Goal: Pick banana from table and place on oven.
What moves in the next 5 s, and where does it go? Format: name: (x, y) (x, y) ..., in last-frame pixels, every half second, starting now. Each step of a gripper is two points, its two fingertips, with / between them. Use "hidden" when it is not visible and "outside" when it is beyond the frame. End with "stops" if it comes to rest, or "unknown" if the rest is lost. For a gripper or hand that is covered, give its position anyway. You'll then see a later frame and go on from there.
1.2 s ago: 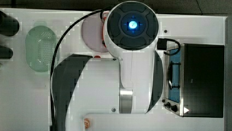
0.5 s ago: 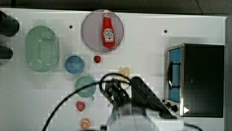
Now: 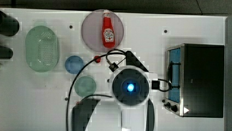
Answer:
peeled yellow banana: hidden hidden (123, 76) hidden hidden hidden hidden hidden (173, 61) (210, 86) (207, 92)
gripper: (131, 88)/(117, 71) (128, 84)/(117, 71) (128, 81)/(118, 69) (124, 84)/(116, 73) (123, 82)/(120, 77) (124, 79)/(120, 74) (127, 76)/(123, 70) (140, 68)/(134, 60) (184, 68)/(179, 61) (222, 95)/(217, 89) (231, 98)/(219, 85)

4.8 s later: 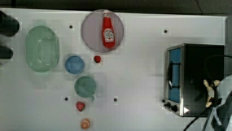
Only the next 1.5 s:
gripper: (230, 100)/(221, 89) (224, 95)/(209, 80) (202, 82)/(185, 66) (156, 89)/(138, 65)

